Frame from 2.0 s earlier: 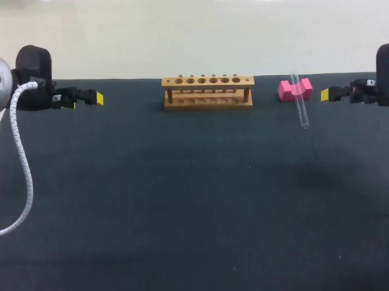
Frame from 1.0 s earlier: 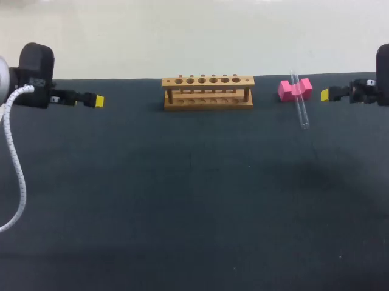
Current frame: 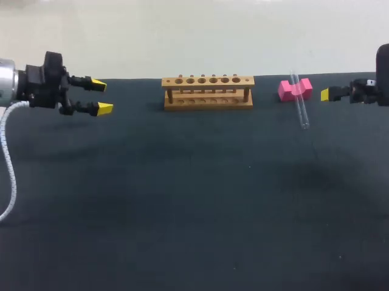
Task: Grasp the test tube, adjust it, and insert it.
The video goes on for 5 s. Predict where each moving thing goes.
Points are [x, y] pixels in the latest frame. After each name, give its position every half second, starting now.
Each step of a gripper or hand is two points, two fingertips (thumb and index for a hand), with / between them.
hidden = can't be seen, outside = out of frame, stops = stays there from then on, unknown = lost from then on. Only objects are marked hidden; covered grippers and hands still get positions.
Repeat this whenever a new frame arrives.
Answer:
robot's left gripper: [104, 89]/[110, 109] [124, 85]/[129, 106] [130, 83]/[135, 102] stops
robot's right gripper: [323, 99]/[351, 101] [323, 99]/[351, 101] [323, 99]/[351, 101] [323, 99]/[351, 101] [323, 99]/[351, 101] [321, 96]/[349, 97] [301, 99]/[330, 97] [288, 93]/[319, 89] [286, 94]/[319, 91] [287, 93]/[322, 90] [285, 96]/[320, 94]

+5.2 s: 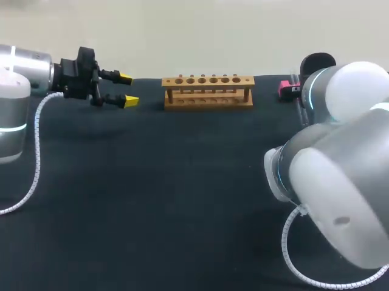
clear glass test tube: [300, 100] [300, 100] [300, 100] [300, 100] [300, 100] [300, 100] [301, 99] [299, 96] [295, 89] [291, 82] [289, 84]
robot's right gripper: [288, 95]/[323, 93] [290, 96]/[324, 94] [291, 100]/[323, 97] [287, 103]/[318, 100] [286, 103]/[315, 101] [292, 103]/[306, 101] [296, 102]/[303, 102] [295, 99]/[302, 99] [293, 91]/[300, 91] [284, 86]/[292, 86] [282, 88]/[290, 88]

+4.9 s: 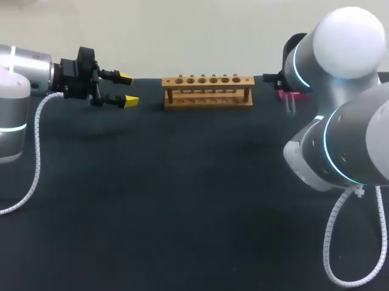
clear glass test tube: [289, 84] [288, 83] [269, 85] [245, 87] [228, 93] [224, 92] [222, 95] [221, 101] [221, 104] [222, 98] [222, 92]
robot's right gripper: [282, 88]/[290, 89] [281, 88]/[290, 88] [268, 85]/[276, 85] [243, 90]/[251, 91] [225, 99]/[233, 99] [218, 100]/[226, 100] [218, 102]/[225, 103] [217, 105]/[224, 106] [217, 108]/[225, 108] [216, 106]/[224, 106] [217, 97]/[225, 98]

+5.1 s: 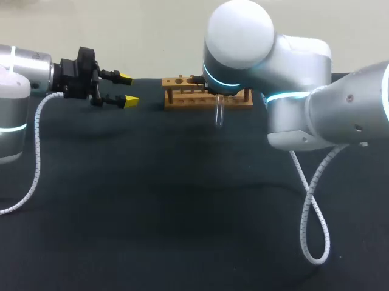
clear glass test tube: [222, 90] [230, 88] [238, 85] [241, 84] [241, 83] [241, 83] [242, 83] [242, 83] [237, 87] [227, 93] [221, 97]
human hand: outside outside outside [359, 68]/[346, 51] [319, 66]/[309, 50] [252, 62]/[247, 50] outside outside outside outside outside
robot's right gripper: [217, 94]/[225, 95] [228, 89]/[236, 90] [234, 89]/[243, 91] [236, 90]/[244, 92] [236, 91]/[244, 92] [236, 91]/[244, 92] [236, 91]/[244, 92] [236, 91]/[244, 92] [234, 91]/[243, 92] [216, 99]/[224, 99] [216, 101]/[224, 101]

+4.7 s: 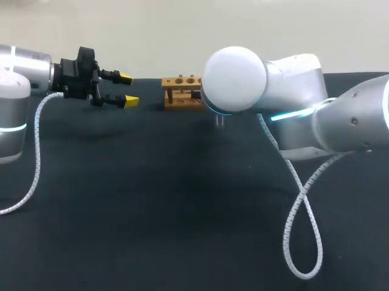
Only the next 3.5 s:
clear glass test tube: [222, 95] [221, 99] [222, 97] [225, 80] [228, 61] [230, 49] stops
robot's right gripper: [216, 101]/[224, 101] [216, 102]/[223, 102] [218, 103]/[225, 103] [221, 88]/[229, 90] [223, 66]/[231, 67] [228, 52]/[236, 53] [228, 44]/[235, 45] [229, 46]/[236, 47]

